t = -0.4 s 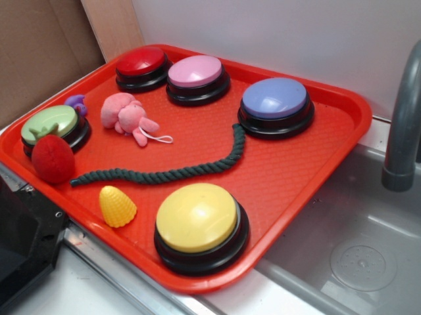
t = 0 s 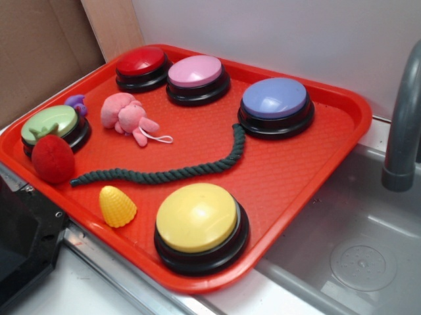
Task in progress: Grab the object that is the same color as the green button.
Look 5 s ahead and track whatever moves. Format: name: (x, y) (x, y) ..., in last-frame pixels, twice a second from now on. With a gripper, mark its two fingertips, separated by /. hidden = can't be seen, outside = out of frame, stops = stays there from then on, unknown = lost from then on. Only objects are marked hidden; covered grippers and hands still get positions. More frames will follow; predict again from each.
dark green rope: (175, 175) (175, 175) (175, 175) (175, 175) (175, 175) (175, 175) (175, 175) (174, 171) (164, 152) (136, 102) (111, 53)
robot's right gripper: outside/(23, 2) (38, 33)/(54, 57) (101, 93)/(98, 129) (139, 126)/(132, 162) (160, 159)/(155, 197) (168, 176)/(161, 216) (167, 176)/(162, 209) (166, 182)/(164, 199) (155, 181)/(154, 192) (125, 116)/(133, 123) (100, 40)/(111, 42)

